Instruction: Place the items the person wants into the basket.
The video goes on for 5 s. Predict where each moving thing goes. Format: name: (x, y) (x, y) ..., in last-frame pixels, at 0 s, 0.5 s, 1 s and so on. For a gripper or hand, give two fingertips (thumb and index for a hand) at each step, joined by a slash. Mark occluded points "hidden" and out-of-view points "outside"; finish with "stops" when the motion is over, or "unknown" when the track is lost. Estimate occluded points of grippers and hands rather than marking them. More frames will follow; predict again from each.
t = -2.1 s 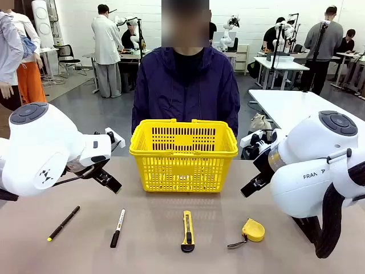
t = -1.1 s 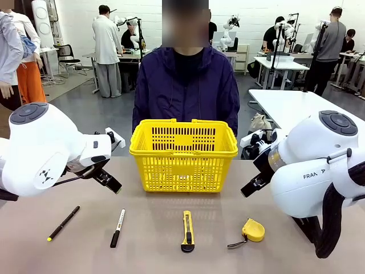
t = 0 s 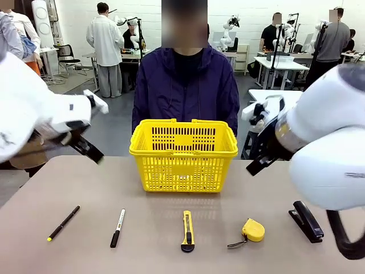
hand on the right: outside outside outside outside outside outside outside (263, 139)/(262, 147) (261, 156)/(269, 160) (245, 179)/(255, 198) (243, 178)/(254, 197)
robot's left gripper: (98, 159)/(77, 144) (65, 135)/(40, 119) (63, 134)/(38, 118) (61, 132)/(44, 122) outside outside outside stops
robot's right gripper: (276, 153)/(253, 170) (326, 125)/(294, 148) (326, 122)/(293, 146) (326, 118)/(302, 137) outside outside outside outside stops

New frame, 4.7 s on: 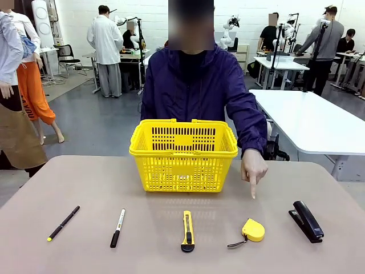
hand on the right: (244, 179)/(254, 198) (243, 177)/(253, 196) (242, 176)/(254, 194) (243, 175)/(254, 193) (244, 175)/(254, 193) (245, 175)/(255, 193) outside (240, 149)/(246, 154) outside outside outside
robot's right gripper: outside outside (334, 174)/(319, 183) (291, 190)/(273, 202) (284, 191)/(266, 203) (284, 191)/(266, 204) (270, 207)/(253, 223) (263, 213)/(247, 229) (259, 214)/(243, 230) (258, 221)/(243, 237) (256, 224)/(244, 237)

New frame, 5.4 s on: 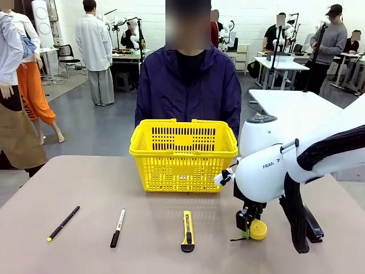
yellow tape measure: (256, 229) (247, 168) (230, 104) (220, 96) (216, 96) (215, 99) (209, 123) (205, 139) (203, 145) (202, 150) (201, 177)
robot's right gripper: (256, 222)/(246, 234) (270, 175)/(253, 191) (235, 99)/(215, 108) (225, 93)/(208, 96) (223, 95)/(206, 97) (222, 97)/(205, 99) (214, 123)/(199, 127) (209, 137)/(195, 141) (209, 146)/(196, 150) (208, 146)/(193, 151) (209, 143)/(191, 149)

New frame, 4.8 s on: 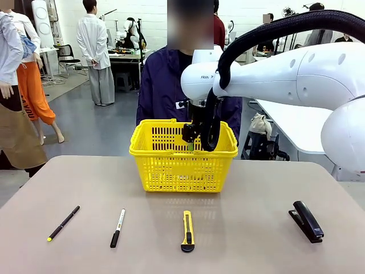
hand on the left: outside outside outside outside outside outside outside outside (132, 149)/(127, 151) (90, 124)/(79, 128) (90, 165)/(77, 181)
robot's right gripper: (209, 143)/(192, 149) (210, 139)/(192, 146) (242, 111)/(220, 117) (290, 148)/(267, 151) (289, 150)/(267, 153) (289, 149)/(267, 152) (341, 123)/(333, 131) outside outside outside outside

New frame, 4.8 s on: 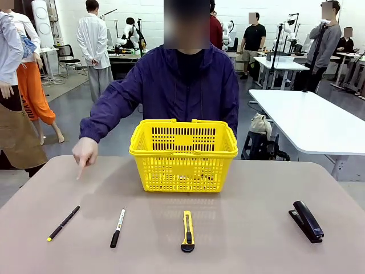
hand on the left: (91, 163)/(78, 179) (88, 167)/(76, 184) (86, 168)/(75, 186) (88, 166)/(77, 185) (92, 164)/(81, 182) (95, 163)/(84, 181) (96, 162)/(85, 180) (97, 162)/(86, 179) (98, 162)/(87, 179) (99, 161)/(88, 178) (110, 154)/(102, 163)
robot's left gripper: outside outside outside outside (22, 176)/(5, 161) (39, 186)/(18, 171) (41, 186)/(20, 171) (48, 193)/(28, 178) (65, 210)/(44, 198) (75, 222)/(54, 212) (77, 224)/(56, 214)

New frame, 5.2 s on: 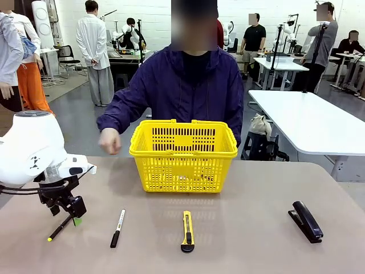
black pen with yellow end: (64, 224) (64, 224) (64, 224) (54, 211) (36, 190) (19, 169) (41, 154) (63, 139) (104, 131) (145, 123) (178, 116)
robot's left gripper: (77, 226)/(58, 217) (74, 225)/(63, 219) (71, 222)/(68, 221) (68, 205)/(65, 203) (24, 170)/(21, 168) (26, 168)/(23, 166) (25, 167)/(21, 164) (68, 139)/(66, 137) (141, 108)/(141, 106) (177, 118)/(177, 117) (182, 118)/(181, 116)

